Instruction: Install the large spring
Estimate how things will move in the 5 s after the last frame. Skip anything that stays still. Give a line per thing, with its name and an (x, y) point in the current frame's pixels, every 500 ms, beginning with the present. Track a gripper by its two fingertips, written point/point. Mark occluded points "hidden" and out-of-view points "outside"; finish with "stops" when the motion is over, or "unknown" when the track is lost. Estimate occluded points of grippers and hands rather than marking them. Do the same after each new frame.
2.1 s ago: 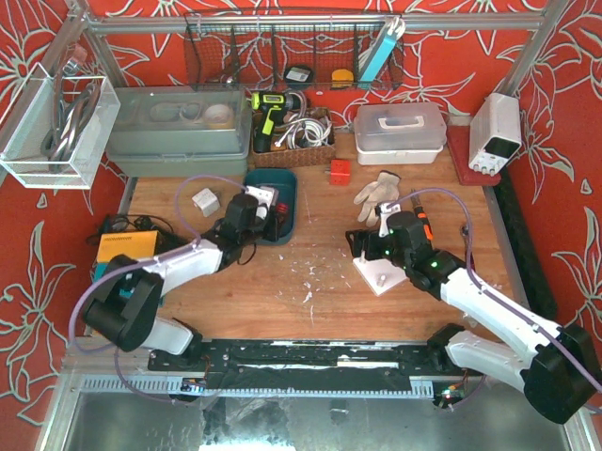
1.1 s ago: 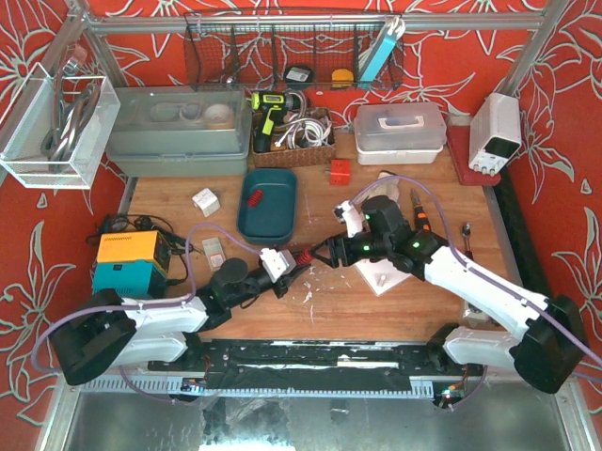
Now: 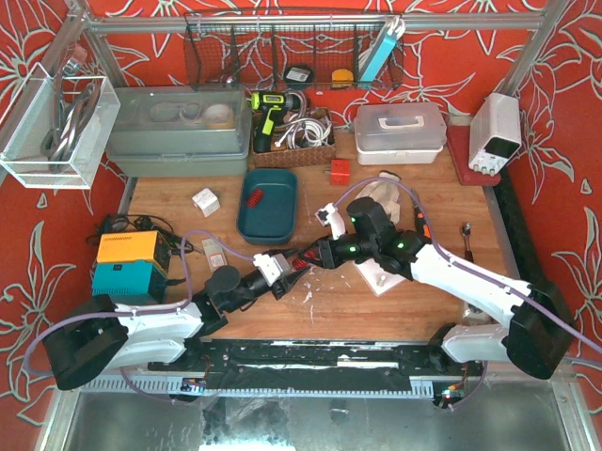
red coil spring: (305, 260) (344, 241) hidden hidden hidden hidden (362, 257) stops
robot's left gripper: (298, 249)/(310, 267) (290, 238)/(313, 270) (289, 237)/(313, 268) (290, 238)/(313, 269) (290, 239)/(313, 269) (289, 239)/(313, 269) (290, 230)/(316, 259) (274, 205)/(301, 219) (258, 192)/(271, 196) (250, 186)/(263, 190) (249, 195)/(262, 200)
robot's right gripper: (299, 256)/(305, 253) (339, 235)/(349, 231) (360, 236)/(370, 233) (359, 239)/(370, 236) (359, 246)/(369, 242) (355, 252)/(367, 249) (353, 232)/(378, 226) (365, 229)/(401, 224) (362, 225)/(396, 221) stops

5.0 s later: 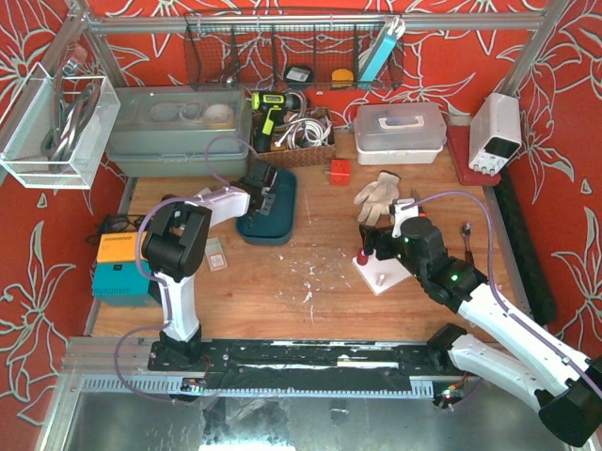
red coil spring: hidden hidden hidden hidden (289, 229) (299, 255) (302, 258) (304, 258) (304, 260) hidden hidden
robot's left gripper: (249, 195)/(262, 200) (252, 196)/(263, 200) (255, 198)/(264, 201) (258, 200)/(268, 202) (287, 226)/(295, 232) (298, 253)/(305, 263) (301, 253)/(307, 264) (302, 255)/(307, 266) (297, 247)/(311, 270) (287, 233)/(311, 262) (285, 234)/(310, 262)
robot's right gripper: (361, 226)/(396, 222) (362, 226)/(396, 222) (362, 225)/(397, 221) (361, 225)/(396, 221) (350, 226)/(381, 220) (312, 251)/(326, 246) (298, 258)/(311, 252) (294, 262)/(302, 259) (301, 257)/(308, 254) (350, 248)/(360, 245) (378, 267)/(390, 265)

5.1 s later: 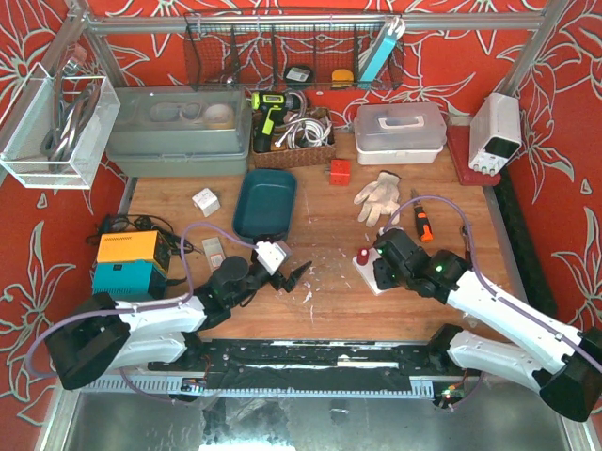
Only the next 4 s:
robot's left gripper: (285, 234)/(310, 262) (285, 233)/(311, 261) (285, 233)/(311, 261) (284, 232)/(310, 261) (260, 209)/(295, 228) (199, 221)/(236, 224) (198, 219)/(234, 223) (201, 224)/(235, 228) (196, 216)/(230, 217)
robot's right gripper: (378, 268)/(389, 266) (377, 271)/(388, 269) (375, 276)/(386, 274) (370, 272)/(390, 268) (372, 207)/(413, 204) (410, 205)/(449, 207) (417, 221)/(453, 223) (414, 219)/(450, 219) (418, 215)/(453, 217)

